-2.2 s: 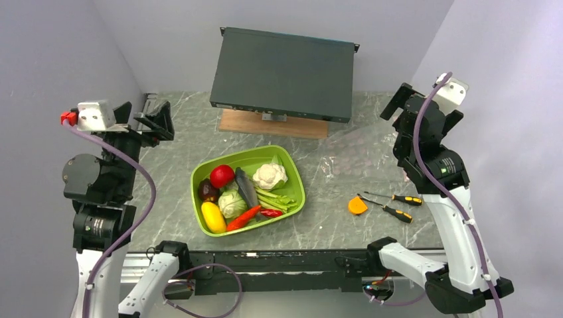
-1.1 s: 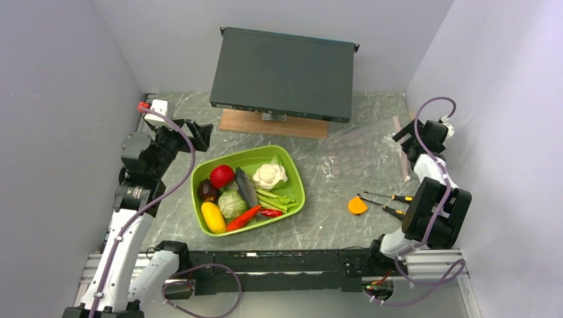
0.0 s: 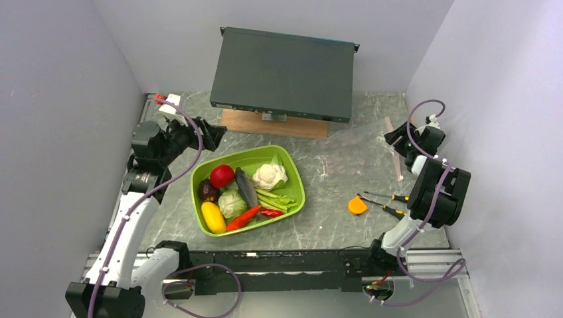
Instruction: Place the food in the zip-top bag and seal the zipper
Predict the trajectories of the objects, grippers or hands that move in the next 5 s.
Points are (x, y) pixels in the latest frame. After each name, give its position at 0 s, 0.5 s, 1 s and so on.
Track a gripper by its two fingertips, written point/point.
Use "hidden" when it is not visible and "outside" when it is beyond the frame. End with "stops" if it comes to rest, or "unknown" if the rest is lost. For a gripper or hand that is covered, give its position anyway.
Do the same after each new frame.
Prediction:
clear zip-top bag: (357, 153) (352, 153) (349, 154) (344, 155) (344, 155) (325, 158) (306, 162) (300, 165) (298, 169) (299, 173) (301, 176)
robot's left gripper: (202, 120)/(225, 127) (204, 121)/(225, 127) (205, 122)/(226, 127) (205, 122)/(226, 127) (208, 123)/(229, 128) (213, 125)/(232, 130) (249, 136)/(259, 140) (258, 152)/(270, 150) (260, 153)/(267, 152) (265, 154)/(266, 154) (267, 156)/(267, 156)
robot's right gripper: (386, 135)/(397, 144) (383, 138)/(387, 141) (383, 141)/(384, 142) (374, 140)/(374, 141) (390, 134)/(390, 134) (296, 157)/(296, 157) (283, 154)/(283, 153) (273, 161)/(273, 160) (266, 167)/(266, 167) (255, 168)/(271, 160) (262, 163)/(280, 153)

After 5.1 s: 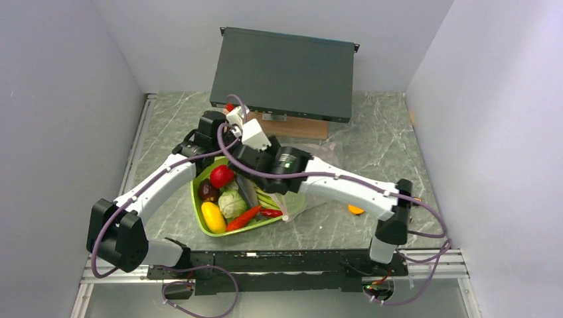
clear zip-top bag: (301, 177) (301, 176) (306, 172) (312, 167) (318, 162) (323, 161) (324, 161) (324, 161) (323, 161) (323, 162) (316, 163)
white cauliflower: hidden hidden hidden hidden (270, 175) hidden hidden hidden hidden (271, 161) (278, 169)
grey fish: (248, 191) hidden hidden hidden hidden (248, 191) (248, 191) (248, 191) (251, 192) (256, 192) (265, 180)
robot's left gripper: (267, 156)/(267, 156) (266, 157)/(266, 157) (262, 157)/(270, 158) (240, 166)/(256, 174) (263, 176)/(283, 190) (263, 169)/(283, 184) (264, 169)/(285, 182) (263, 171)/(284, 183) (271, 176)/(273, 178) (265, 167)/(265, 167) (265, 170)/(265, 171)
robot's right gripper: (263, 169)/(280, 159) (283, 172)/(289, 169) (304, 166)/(304, 166) (313, 162)/(313, 162) (316, 160)/(316, 160) (321, 159)/(321, 159) (321, 158)/(321, 158) (321, 159)/(321, 159) (321, 159)/(322, 159) (317, 161)/(318, 161) (308, 163)/(309, 163)

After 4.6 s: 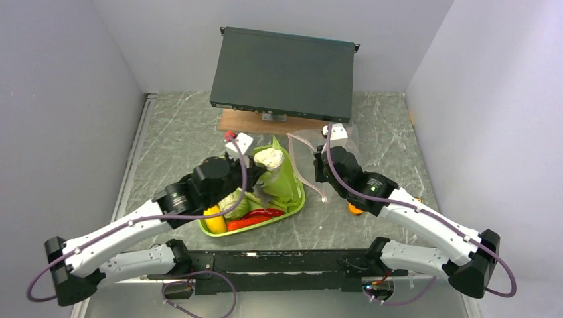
clear zip-top bag: (321, 162) (314, 163) (309, 164) (302, 166) (301, 165) (301, 167) (302, 168) (303, 170) (305, 177) stops
white cauliflower: (270, 161) (280, 171) (286, 182) (283, 182) (283, 162) (284, 157) (285, 155) (292, 154) (311, 183) (322, 201) (324, 201)
grey fish: (259, 186) (266, 178) (273, 177) (274, 178) stops
robot's left gripper: (263, 166)/(264, 166) (269, 171)/(270, 171) (276, 178)/(277, 178) (275, 180)/(275, 179) (269, 159)/(269, 158) (275, 158)/(275, 158) (273, 160)/(273, 159) (285, 156)/(286, 155) (277, 161)/(297, 161) (249, 169)/(271, 173) (267, 167)/(278, 167)
robot's right gripper: (316, 161)/(316, 161) (307, 164)/(307, 164) (302, 165)/(302, 165) (297, 173)/(297, 173) (288, 171)/(288, 170) (290, 172)/(290, 172) (291, 169)/(291, 169) (286, 171)/(286, 171) (298, 165)/(298, 165) (301, 164)/(301, 164) (304, 165)/(305, 165)

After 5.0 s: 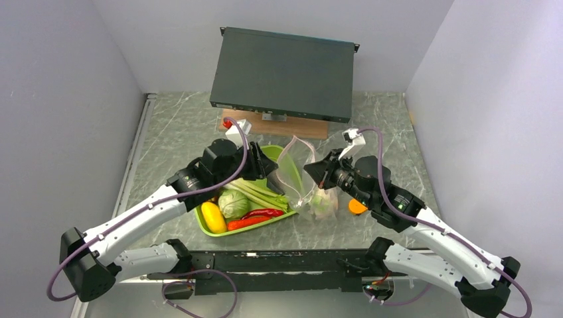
clear zip-top bag: (307, 180) (313, 175) (310, 171) (314, 170) (314, 171) (311, 171) (310, 171) (309, 172) stops
white cauliflower: (324, 201) (325, 195) (318, 182) (319, 179) (319, 180) (317, 180) (317, 180) (316, 182) stops
green cabbage: (234, 204) (234, 204) (234, 204) (234, 204) (234, 204) (234, 204) (234, 204) (234, 204) hidden (238, 196) (260, 174)
robot's left gripper: (269, 165)/(277, 165) (271, 163)/(286, 165) (287, 162)/(292, 163) (307, 162)/(308, 162) (271, 164)/(287, 168) (230, 189)/(254, 191) (221, 199)/(246, 201) (220, 203)/(245, 208) (226, 203)/(242, 208) (231, 198)/(242, 200) (250, 181)/(259, 187)
robot's right gripper: (306, 165)/(306, 165) (319, 153)/(319, 153) (311, 158)/(311, 158) (328, 151)/(328, 151) (318, 158)/(318, 158) (315, 159)/(315, 159) (313, 159)/(314, 159) (311, 160)/(311, 160) (310, 161)/(311, 161) (309, 162)/(309, 162) (305, 163)/(305, 163)

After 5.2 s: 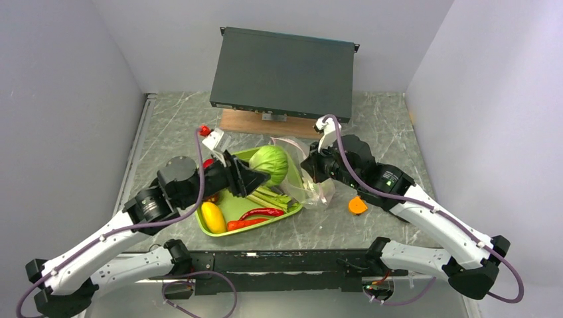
clear zip-top bag: (304, 174) (304, 175) (305, 178) (306, 179) (307, 180) (307, 180) (311, 180) (321, 181) stops
white cauliflower: (316, 186) (316, 189) (317, 192) (319, 194) (322, 197) (324, 195) (326, 198) (326, 203) stops
green cabbage: (269, 165) (284, 161) (284, 167) (291, 171) (297, 179) (302, 183) (307, 185) (318, 191) (315, 189) stops
robot's left gripper: (261, 168)/(269, 174) (274, 165)/(283, 169) (275, 172)/(285, 175) (284, 173)/(294, 177) (274, 169)/(294, 178) (260, 177)/(281, 184) (300, 168)/(300, 168) (314, 173)/(314, 174) (287, 167)/(302, 176) (232, 174)/(256, 179) (202, 183)/(229, 182)
robot's right gripper: (302, 164)/(302, 163) (299, 165)/(299, 165) (301, 163)/(301, 163) (300, 162)/(300, 162) (300, 162)/(300, 162) (301, 161)/(301, 161) (318, 159)/(318, 159) (333, 159)/(334, 158) (332, 158)/(333, 158) (331, 158)/(331, 158) (327, 158)/(327, 158)

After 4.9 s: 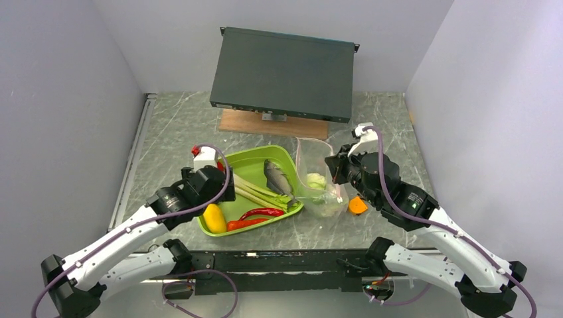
white cauliflower: (326, 204) (326, 204) (326, 204) (326, 204) (327, 203) (329, 202) (330, 200) (330, 199) (332, 196) (332, 194) (333, 191)
red tomato: (212, 170) (212, 170) (212, 170) hidden (265, 165) (291, 162) (306, 174) (315, 190) (320, 196) (317, 194) (318, 191)
robot's left gripper: (203, 187)/(231, 186) (197, 164)/(224, 164) (200, 166)/(226, 167) (202, 170)/(221, 171) (242, 160)/(256, 164) (288, 159)/(297, 169) (294, 156)/(306, 165) (292, 157)/(309, 168) (274, 160)/(292, 171) (235, 175)/(259, 181) (209, 190)/(236, 195)
robot's right gripper: (327, 158)/(327, 158) (328, 157)/(328, 157) (328, 158)/(328, 158) (326, 158)/(326, 158) (319, 158)/(319, 158) (316, 160)/(316, 159) (317, 158)/(317, 158) (316, 159)/(316, 159) (316, 159)/(316, 158) (314, 153)/(314, 153) (318, 151)/(318, 151)

